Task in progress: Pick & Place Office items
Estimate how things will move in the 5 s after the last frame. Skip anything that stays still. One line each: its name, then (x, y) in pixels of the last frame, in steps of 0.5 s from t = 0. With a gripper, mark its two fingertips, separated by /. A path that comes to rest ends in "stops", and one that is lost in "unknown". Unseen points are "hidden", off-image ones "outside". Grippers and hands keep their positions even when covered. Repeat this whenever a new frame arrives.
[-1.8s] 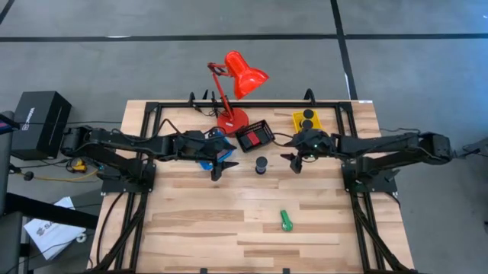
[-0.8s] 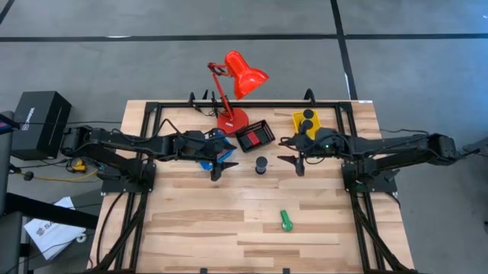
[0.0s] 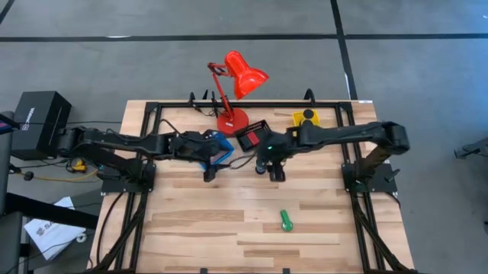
robot's left gripper: (230, 151)/(231, 165) (218, 148)/(220, 162) (216, 144)/(219, 158) (216, 144)/(219, 158) (215, 146)/(217, 160) (213, 146)/(216, 161) (208, 144)/(210, 158) stops

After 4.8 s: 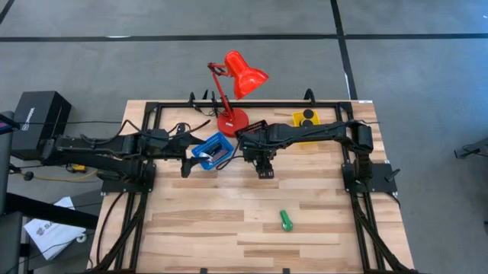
robot's right gripper: (260, 168)/(260, 157) (262, 168)/(261, 157) (262, 168)/(261, 157) (262, 169)/(262, 159) (263, 169)/(262, 159) (262, 169)/(261, 159) (263, 169)/(263, 159) (266, 167)/(266, 157) (269, 159)/(269, 150) (280, 149)/(281, 140) (307, 140)/(311, 131)

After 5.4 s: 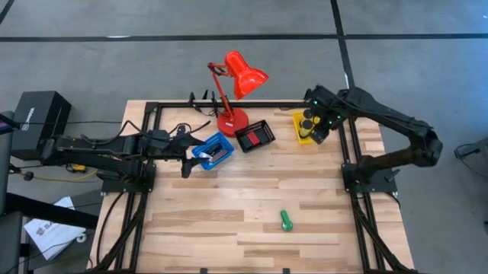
robot's right gripper: (318, 133)/(324, 126) (316, 129)/(322, 123) (313, 128)/(319, 123) (311, 127)/(318, 122) (312, 128)/(322, 123) (321, 134)/(330, 127) (332, 134)/(333, 133) (328, 131)/(328, 131) (326, 125)/(326, 125) (324, 126)/(329, 121) (324, 127)/(332, 121)

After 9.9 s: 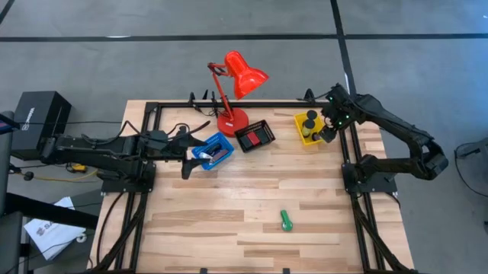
robot's right gripper: (324, 133)/(332, 126) (324, 135)/(332, 128) (324, 135)/(333, 128) (321, 136)/(327, 127) stops

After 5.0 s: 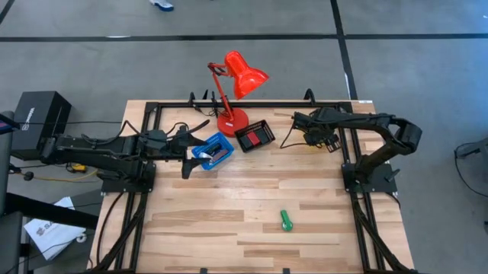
green correction tape: (286, 221) (286, 221) (286, 221) (286, 221) (286, 221) (286, 221) (286, 221) (286, 221) (286, 220) (286, 214) (282, 191)
robot's left gripper: (209, 144)/(211, 158) (209, 144)/(211, 158) (210, 146)/(211, 160) (210, 146)/(211, 160) (213, 145)/(214, 159) (220, 143)/(222, 157) stops
robot's right gripper: (330, 135)/(325, 126) (346, 135)/(341, 123) (335, 146)/(340, 133) (306, 163)/(313, 151) (292, 164)/(298, 150) (290, 156)/(298, 144) (292, 191)/(298, 181) (285, 221)/(289, 209) (282, 227)/(286, 216) (283, 222)/(285, 217) (277, 199)/(277, 198)

